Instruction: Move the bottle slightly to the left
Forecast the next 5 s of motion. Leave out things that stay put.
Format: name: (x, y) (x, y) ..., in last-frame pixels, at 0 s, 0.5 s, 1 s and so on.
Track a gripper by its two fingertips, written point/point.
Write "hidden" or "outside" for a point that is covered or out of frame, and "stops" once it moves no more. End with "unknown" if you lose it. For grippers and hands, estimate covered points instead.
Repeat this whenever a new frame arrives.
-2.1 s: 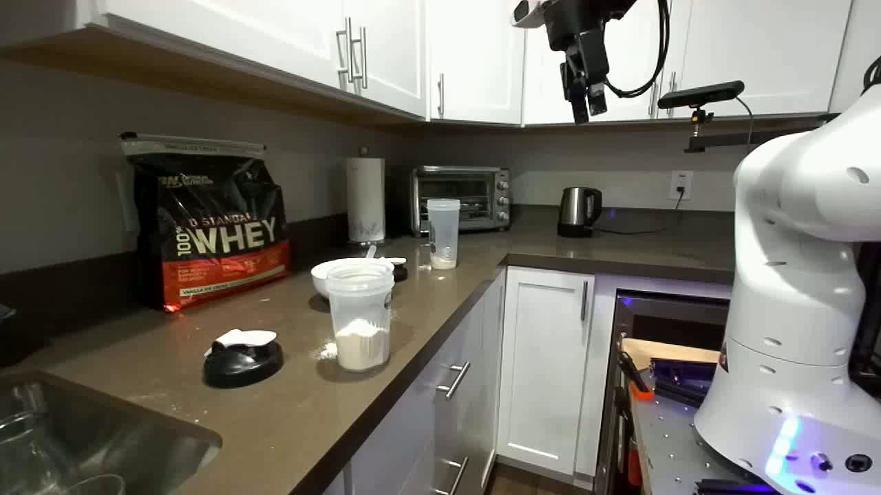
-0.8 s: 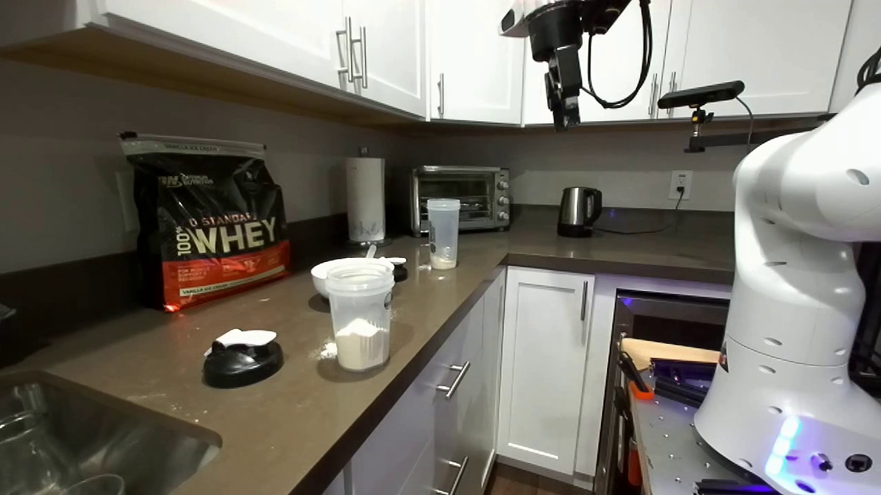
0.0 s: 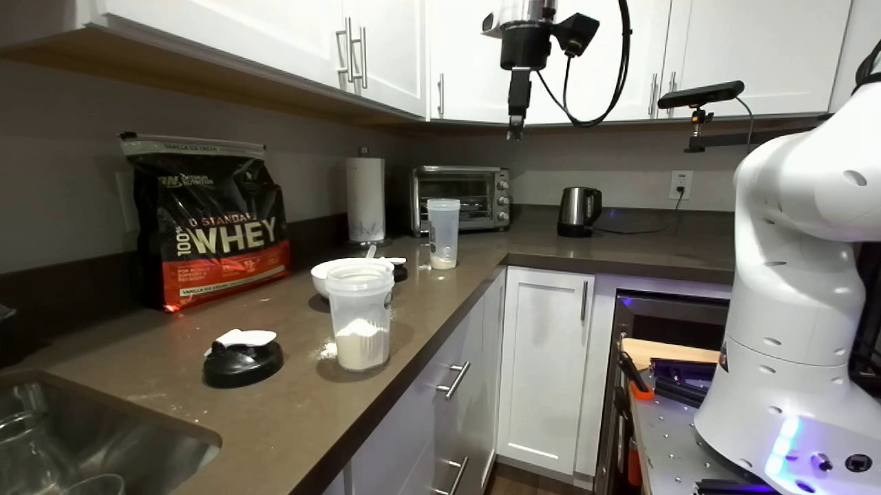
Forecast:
gripper: (517, 141)/(515, 142) (484, 164)/(474, 170) (476, 172)/(461, 177) (459, 171)/(441, 172) (449, 180)/(431, 183) (450, 194)/(433, 197) (443, 199)/(426, 206) (440, 189)/(425, 199) (444, 196)/(429, 205) (446, 203)/(431, 210) (445, 205)/(435, 209)

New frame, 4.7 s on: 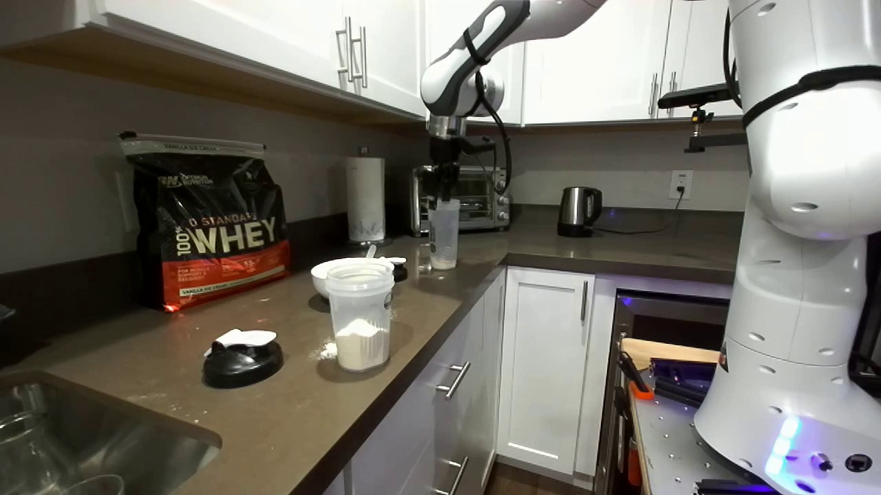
tall translucent shaker bottle: (443, 234) (443, 234) (443, 234) (449, 233) (450, 230) (446, 224) (443, 219) (439, 215) (433, 224) (433, 242) (438, 253)
gripper: (446, 204)/(432, 210) (445, 206)/(436, 209) (447, 208)/(437, 212) (443, 213)/(440, 215) (443, 209)/(441, 209) (448, 192)/(446, 192) (448, 185)/(446, 185) (433, 186)/(432, 186) (427, 193)/(426, 193) (430, 211)/(428, 211) (433, 223)/(432, 223)

